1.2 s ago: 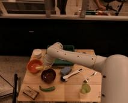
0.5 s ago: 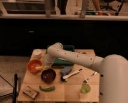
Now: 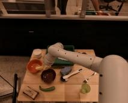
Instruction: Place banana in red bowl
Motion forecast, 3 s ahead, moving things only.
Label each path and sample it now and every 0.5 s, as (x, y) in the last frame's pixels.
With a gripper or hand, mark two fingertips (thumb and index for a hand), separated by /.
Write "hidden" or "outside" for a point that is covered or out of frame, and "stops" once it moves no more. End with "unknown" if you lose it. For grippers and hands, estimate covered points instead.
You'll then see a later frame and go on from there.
yellow banana: (41, 68) (39, 67) (35, 65) (32, 64) (31, 63) (34, 64) (36, 65)
background person's hand: (104, 13)/(107, 15) (104, 13)/(108, 15) (103, 12)/(105, 14) (101, 12)/(103, 14) (100, 12)/(102, 14) outside outside
robot's right gripper: (44, 67)/(44, 67) (41, 66)/(41, 66) (36, 65)/(36, 64) (33, 64)/(32, 62) (33, 66)/(30, 57) (34, 65)/(31, 54) (36, 63)/(32, 51)

